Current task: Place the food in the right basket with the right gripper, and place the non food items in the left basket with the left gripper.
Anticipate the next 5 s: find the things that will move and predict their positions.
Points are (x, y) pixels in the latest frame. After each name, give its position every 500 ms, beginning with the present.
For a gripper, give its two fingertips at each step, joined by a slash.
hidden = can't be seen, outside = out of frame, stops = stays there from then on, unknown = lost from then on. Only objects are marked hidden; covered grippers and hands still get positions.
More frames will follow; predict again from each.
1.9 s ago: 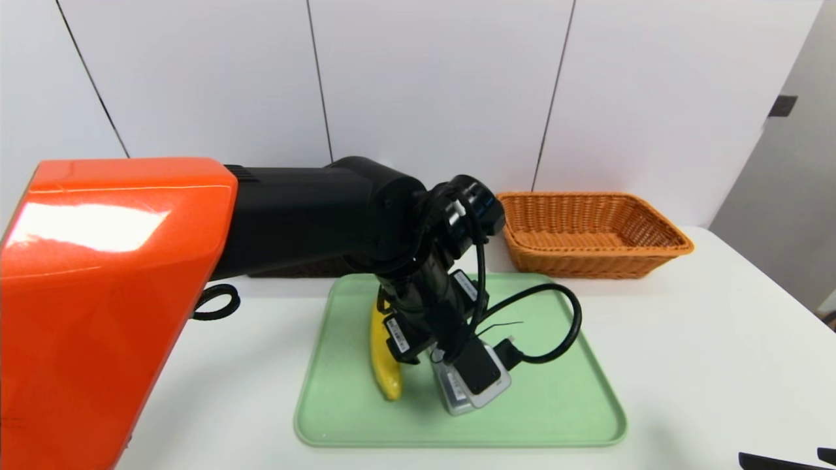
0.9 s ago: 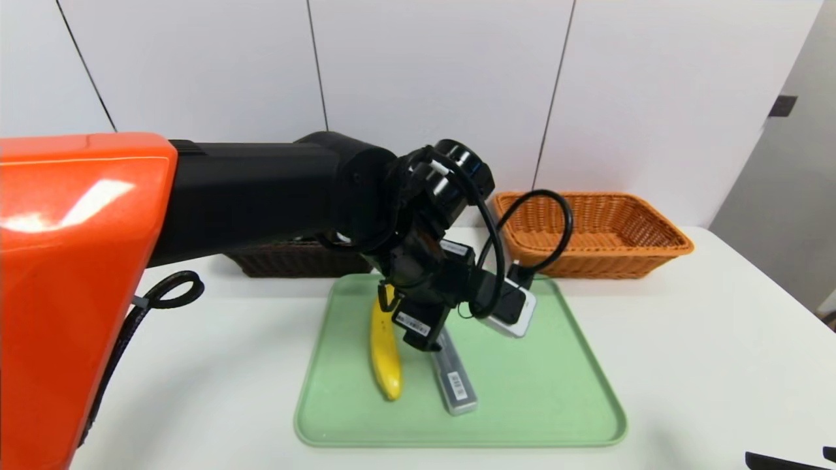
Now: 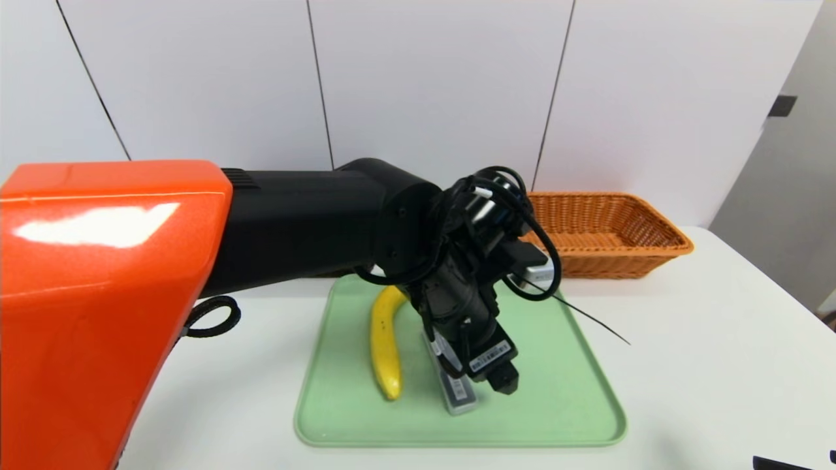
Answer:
gray rectangular plastic case: (448, 369) (448, 369) (448, 369) (448, 369) (448, 369) (448, 369) (448, 369) (447, 336) (445, 303) (414, 259) (339, 211)
left gripper: (507, 389)/(448, 338) (522, 375)/(454, 336) (517, 362)/(431, 338) (506, 356)/(421, 343) (495, 359)/(418, 351) (484, 362)/(421, 357) (464, 362)/(432, 362) (462, 333)/(432, 330) (461, 305)/(431, 298) (427, 265)/(401, 252) (344, 222)/(328, 203)

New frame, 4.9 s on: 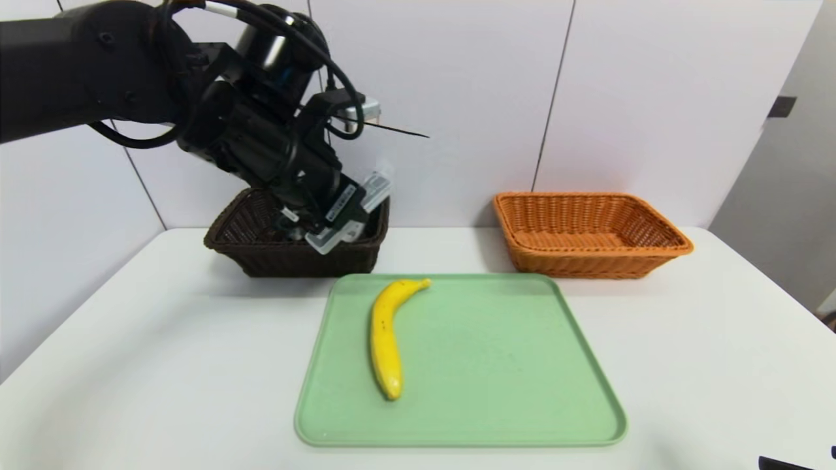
gray rectangular plastic case: (347, 217) (317, 195) (313, 200) (311, 206) hidden hidden hidden hidden hidden hidden hidden
left gripper: (353, 227)/(334, 209) (320, 206)/(310, 188) (314, 212)/(307, 193) (311, 219)/(305, 198) (305, 209)/(297, 185) (296, 203)/(285, 176) (223, 246)/(216, 226) (151, 289)/(146, 277) (85, 323)/(82, 318) (56, 301)/(54, 295) (27, 278)/(25, 272)
right gripper: (759, 462)/(832, 452) (759, 463)/(832, 453) (760, 465)/(833, 455) (760, 466)/(833, 456) (763, 449)/(805, 446) (759, 431)/(772, 433) (666, 394)/(679, 393) (572, 356)/(585, 352) (484, 323)/(501, 317) (433, 320)/(479, 313) (381, 317)/(456, 309)

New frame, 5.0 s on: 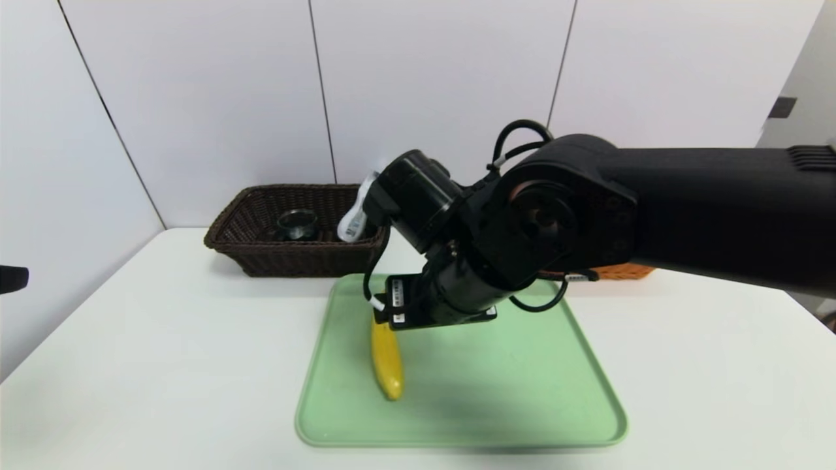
yellow banana: (388, 336) (388, 336) (388, 336) (388, 336) (388, 336) (401, 323) (424, 301) (506, 252) (629, 213) (714, 192) (702, 173)
left gripper: (27, 278)/(25, 272) (27, 260)/(25, 253) (30, 261)/(27, 255) (38, 273)/(36, 266) (46, 281)/(43, 274) (41, 281)/(38, 275) (28, 278)/(26, 271) (38, 256)/(36, 251) (59, 243)/(56, 237) (70, 242)/(67, 236) (82, 236)/(79, 230)
right gripper: (381, 317)/(456, 309) (364, 337)/(436, 325) (354, 340)/(423, 329) (351, 339)/(419, 331) (363, 337)/(404, 332) (383, 321)/(411, 317) (404, 297)/(434, 294) (486, 247)/(519, 239) (601, 212)/(633, 196) (674, 204)/(700, 179) (668, 192)/(688, 167)

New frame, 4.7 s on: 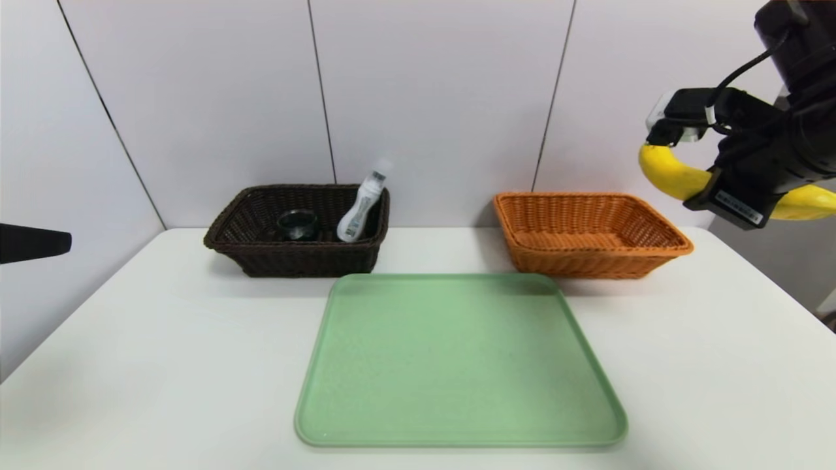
yellow banana: (731, 187) (685, 167) (623, 163) (610, 180) (596, 196) (584, 212) (579, 220) (574, 228) (571, 234) stops
left gripper: (71, 243)/(68, 236) (87, 234)/(84, 228) (98, 244)/(95, 238) (97, 251)/(94, 245) (96, 258)/(94, 252) (94, 264)/(92, 258) (78, 250)/(76, 243) (63, 235)/(60, 229) (51, 225)/(48, 218) outside outside
right gripper: (687, 204)/(712, 176) (657, 188)/(674, 163) (610, 181)/(622, 162) (600, 196)/(610, 177) (589, 211)/(599, 191) (582, 224)/(591, 203) (617, 216)/(637, 176) (652, 207)/(682, 149) (724, 204)/(762, 133) outside outside

